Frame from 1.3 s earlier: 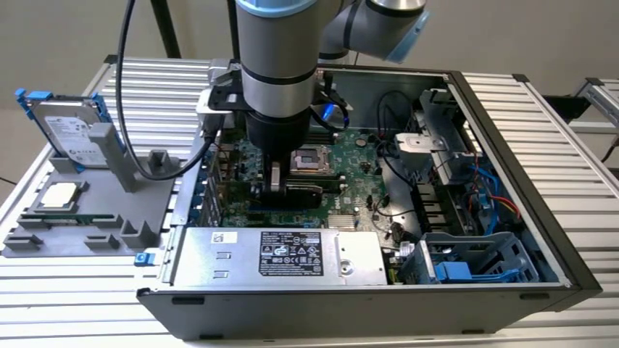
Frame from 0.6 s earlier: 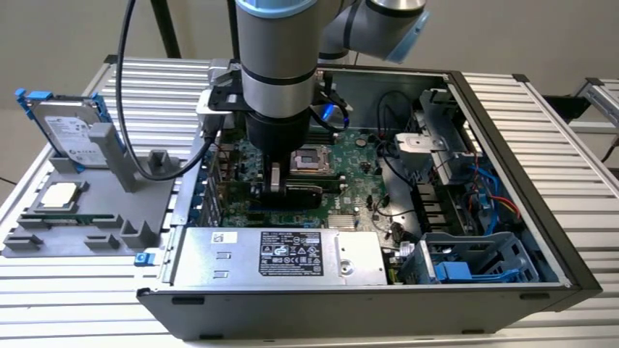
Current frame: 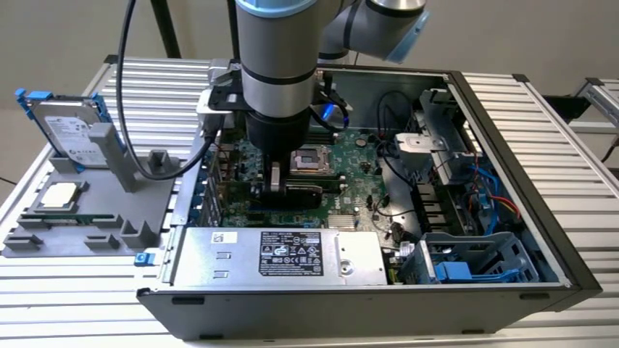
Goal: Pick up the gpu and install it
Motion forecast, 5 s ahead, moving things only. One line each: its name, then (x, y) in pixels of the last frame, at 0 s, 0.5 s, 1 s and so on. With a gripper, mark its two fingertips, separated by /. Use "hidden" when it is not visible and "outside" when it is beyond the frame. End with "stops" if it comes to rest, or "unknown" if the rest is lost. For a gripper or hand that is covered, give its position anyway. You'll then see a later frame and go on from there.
gripper: (278, 194)/(278, 194) (278, 193)/(278, 193) (278, 193)/(278, 193) (278, 194)/(278, 194) (278, 195)/(278, 195) (278, 195)/(278, 195) (278, 195)/(278, 195) (278, 193)/(278, 198) (279, 169)/(277, 215) (279, 168)/(277, 214) (279, 160)/(277, 206)

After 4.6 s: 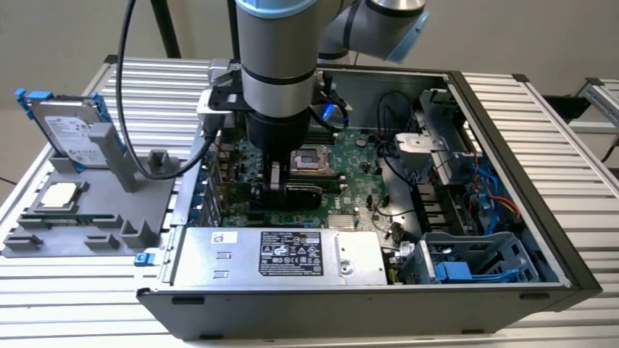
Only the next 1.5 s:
gripper: (279, 167)/(277, 213) (279, 158)/(277, 204) (279, 156)/(277, 197) (278, 180)/(278, 180)

